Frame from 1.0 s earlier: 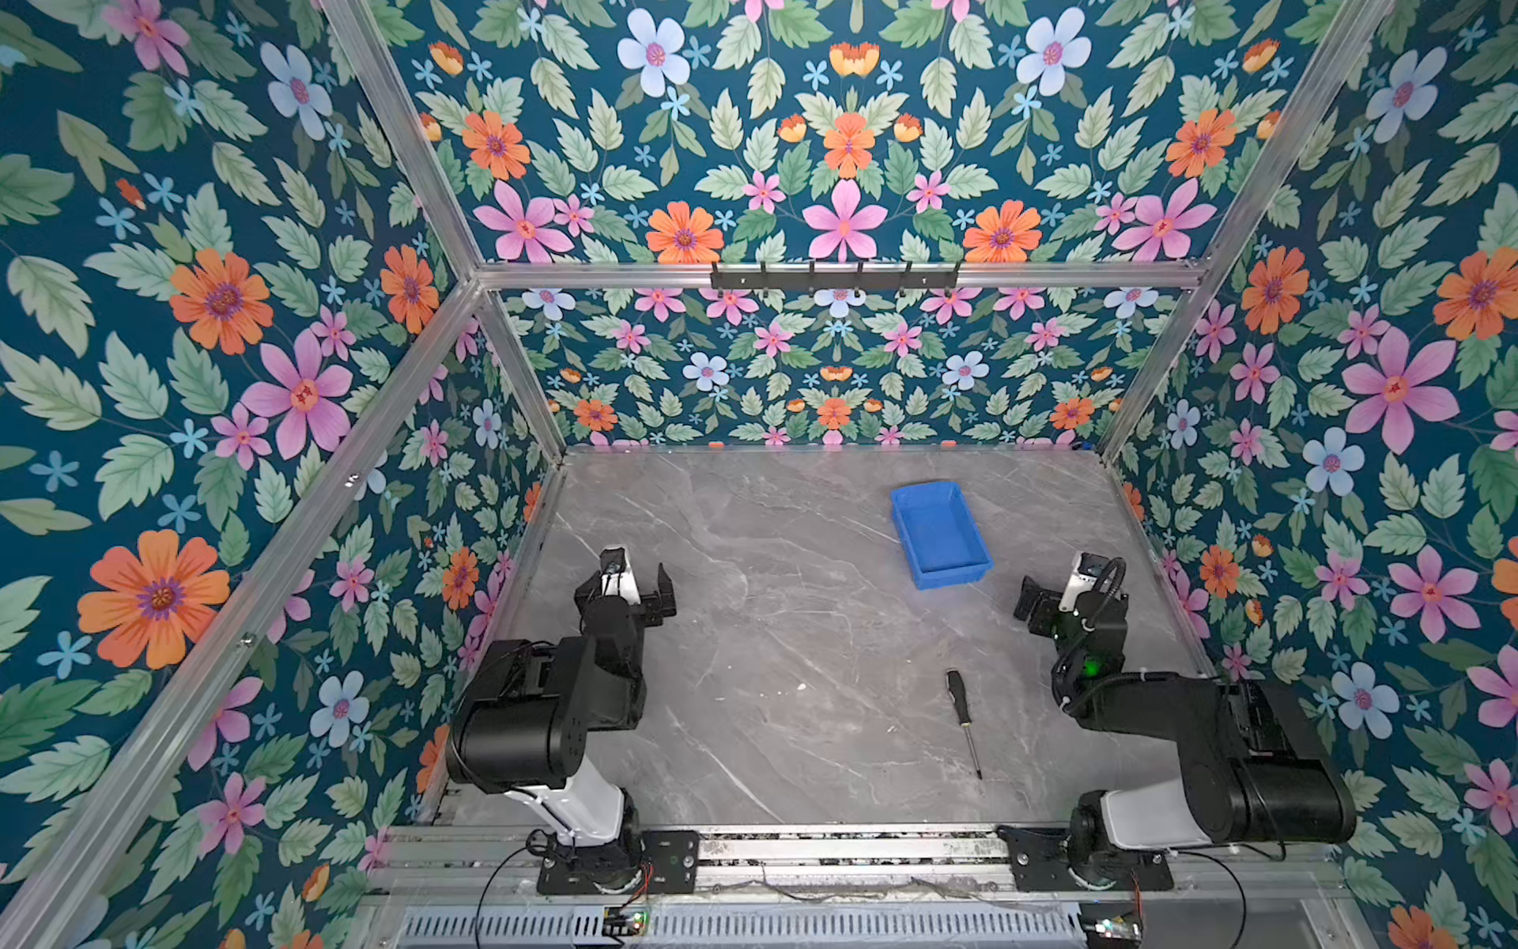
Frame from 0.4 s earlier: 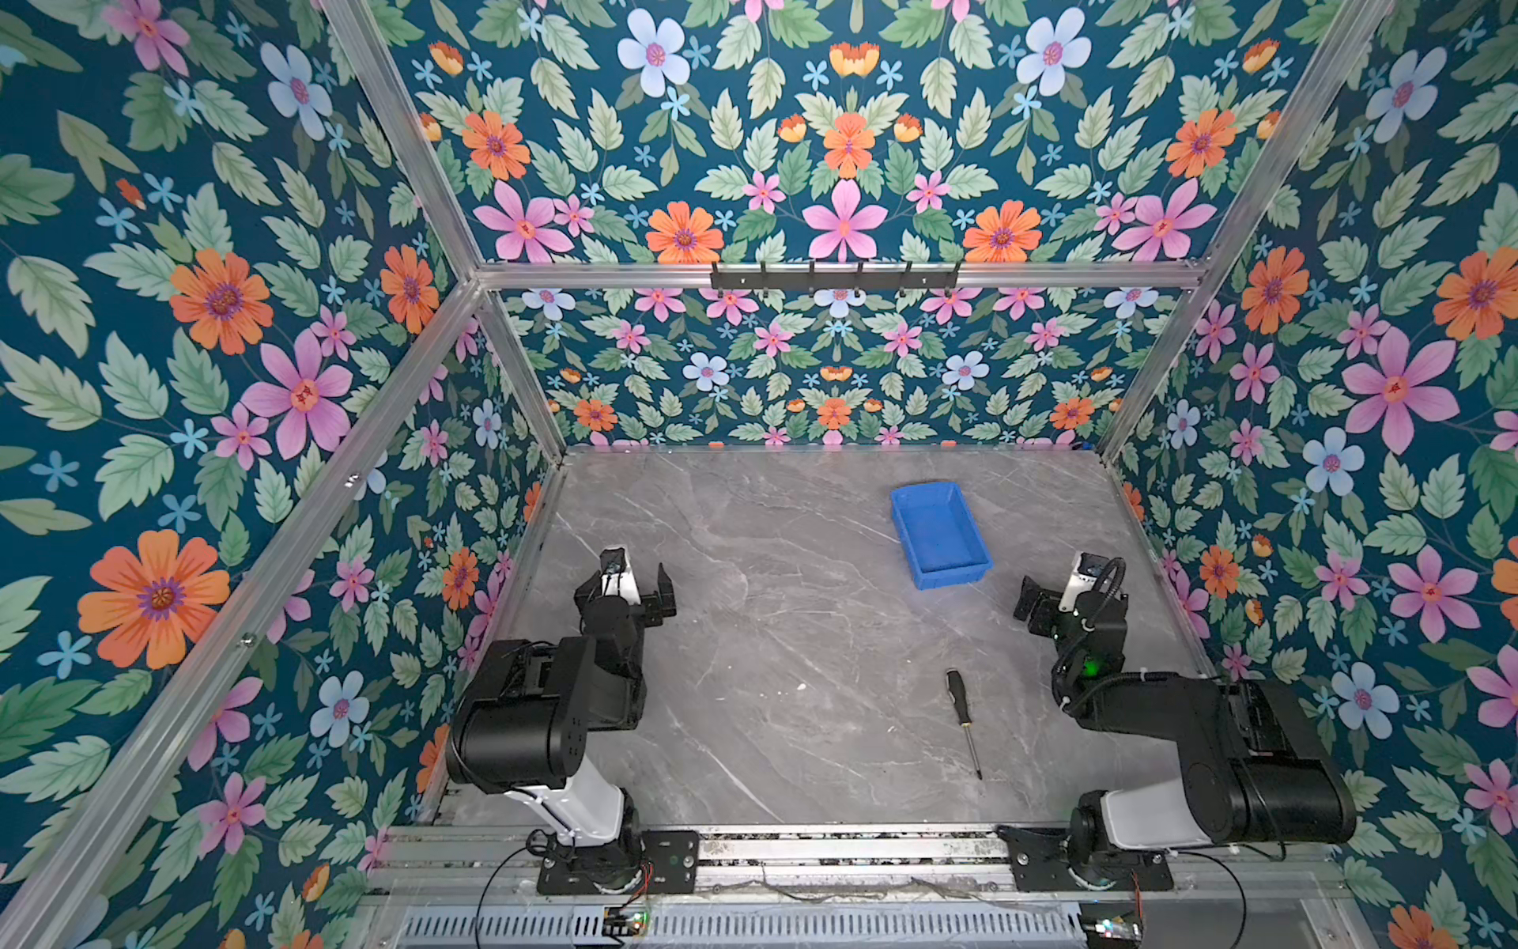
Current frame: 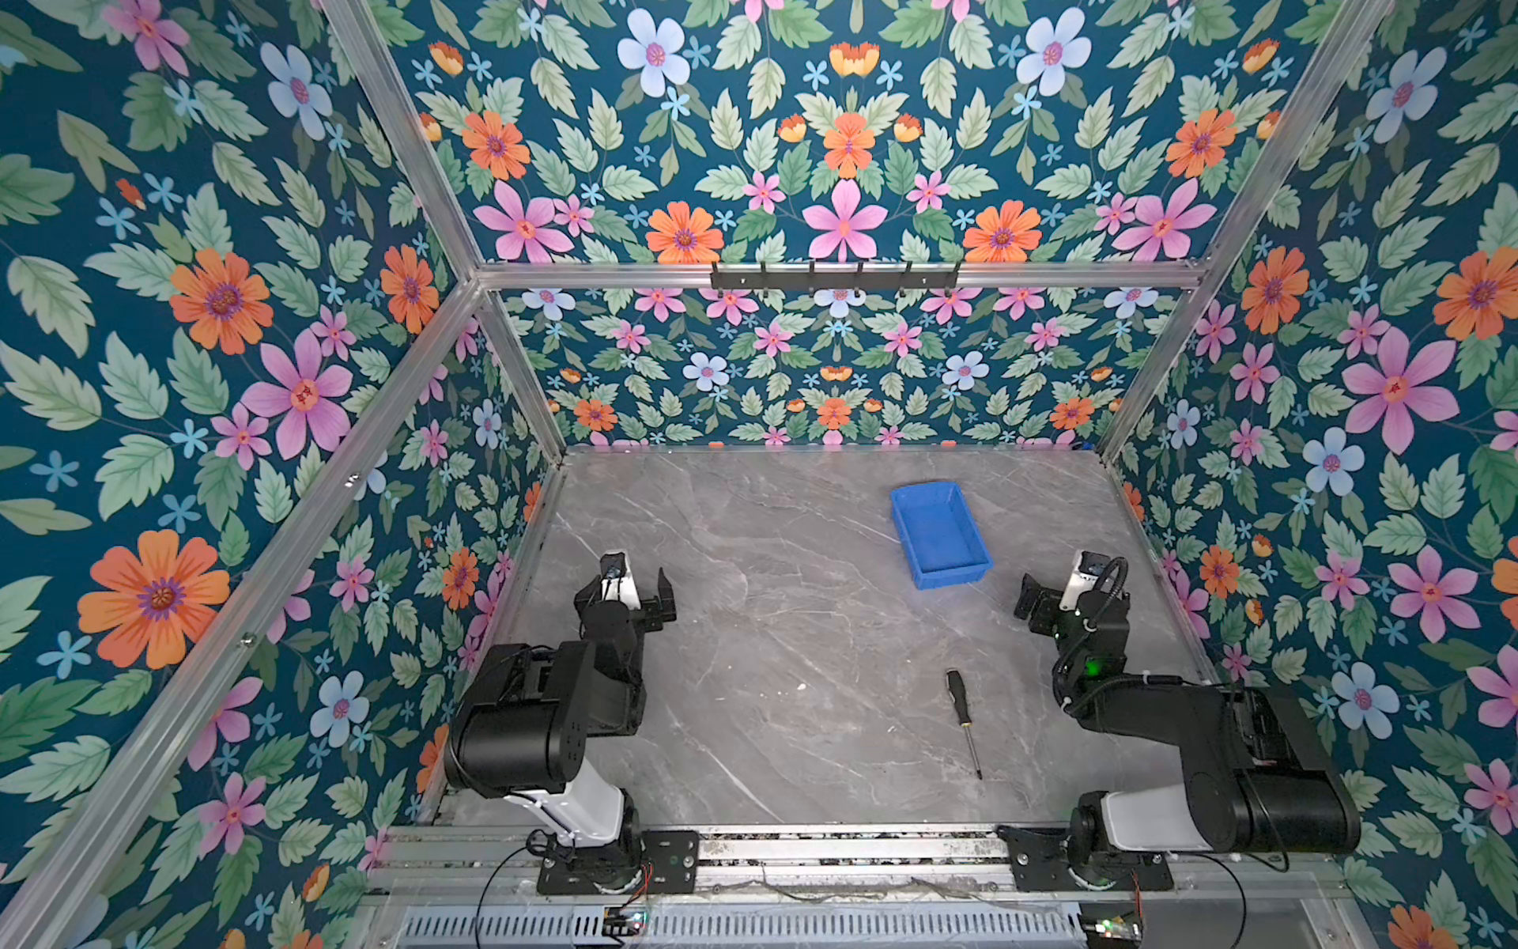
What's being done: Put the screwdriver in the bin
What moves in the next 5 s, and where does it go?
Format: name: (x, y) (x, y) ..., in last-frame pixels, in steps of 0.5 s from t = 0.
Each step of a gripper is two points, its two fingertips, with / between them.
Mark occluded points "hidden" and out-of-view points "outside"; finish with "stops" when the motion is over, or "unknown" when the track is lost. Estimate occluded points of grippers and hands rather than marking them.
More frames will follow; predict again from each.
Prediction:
black-handled screwdriver: (963, 716) (963, 716) (963, 716) (963, 716) (963, 716) (963, 716) (966, 708) (967, 639) (947, 554) (927, 514) (920, 525)
left gripper: (598, 572)/(662, 567) (662, 541)/(726, 558) (764, 567)/(806, 619) (802, 618)/(830, 679) (802, 629)/(828, 693) (804, 631)/(832, 698) (807, 631)/(833, 697) (815, 622)/(841, 685) (827, 605)/(856, 666) (827, 598)/(859, 656) (820, 588)/(859, 642)
right gripper: (1015, 612)/(1027, 574) (1013, 610)/(1020, 567) (999, 636)/(996, 593) (953, 691)/(950, 646) (947, 707)/(968, 689) (954, 709)/(972, 702) (956, 701)/(971, 696) (956, 635)/(972, 630) (937, 546)/(953, 542) (918, 506)/(932, 503) (913, 518)/(925, 515)

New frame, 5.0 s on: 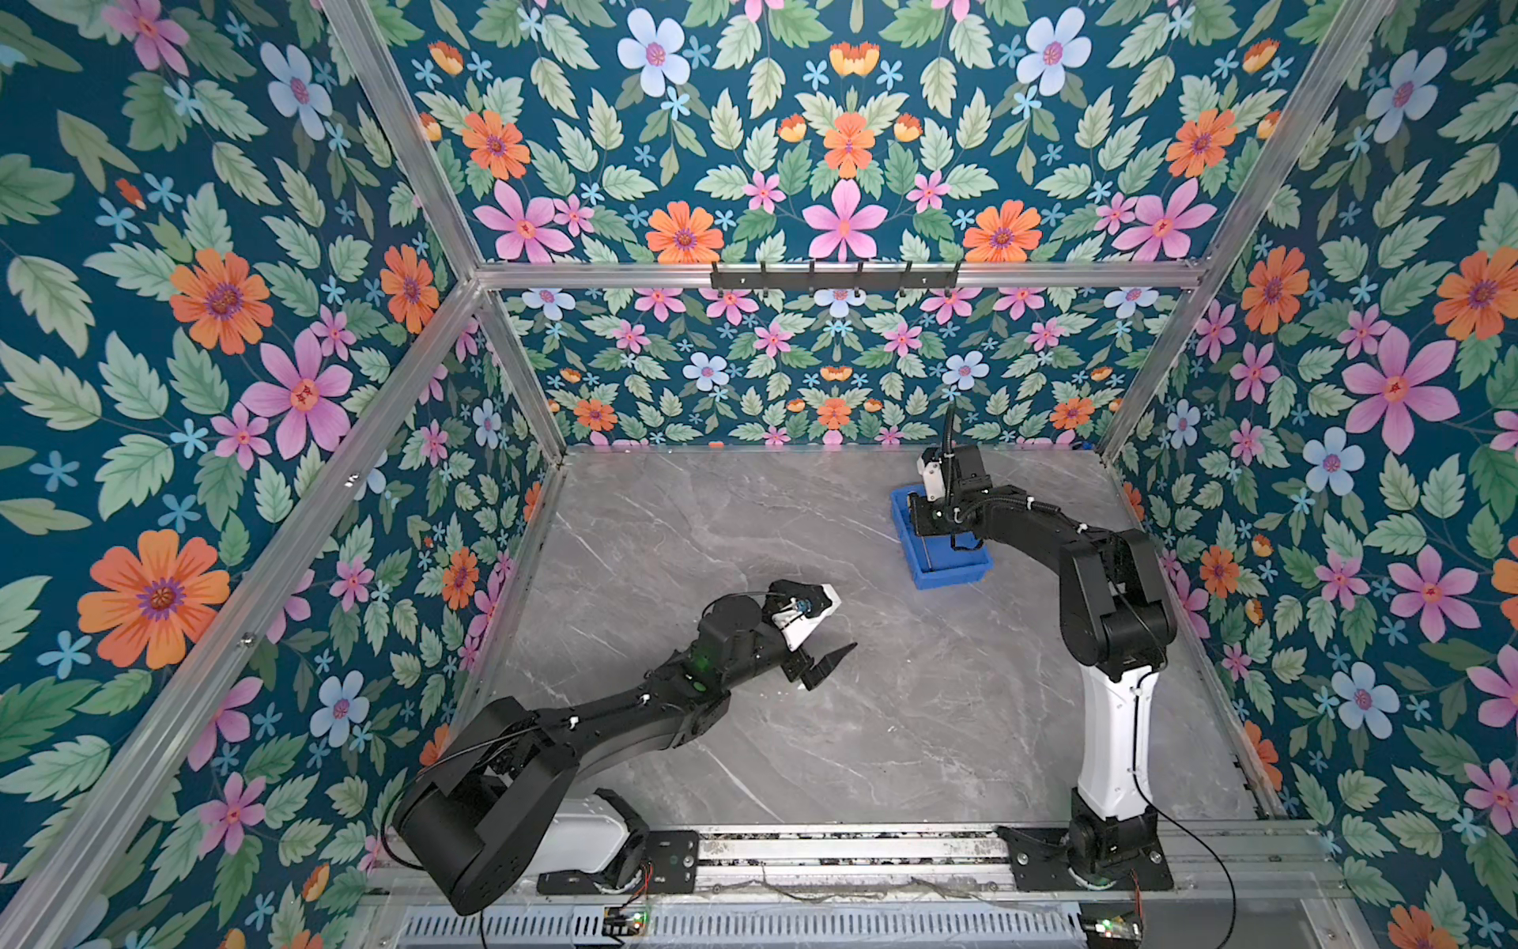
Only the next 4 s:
left gripper: (821, 588)/(859, 643) (818, 579)/(863, 631) (802, 572)/(851, 619) (724, 547)/(782, 577) (635, 550)/(695, 560) (599, 570)/(663, 567) stops
right gripper: (913, 517)/(925, 515) (906, 524)/(925, 522) (908, 522)/(932, 515) (945, 549)/(946, 517) (992, 595)/(991, 558) (1007, 621)/(1010, 583) stops

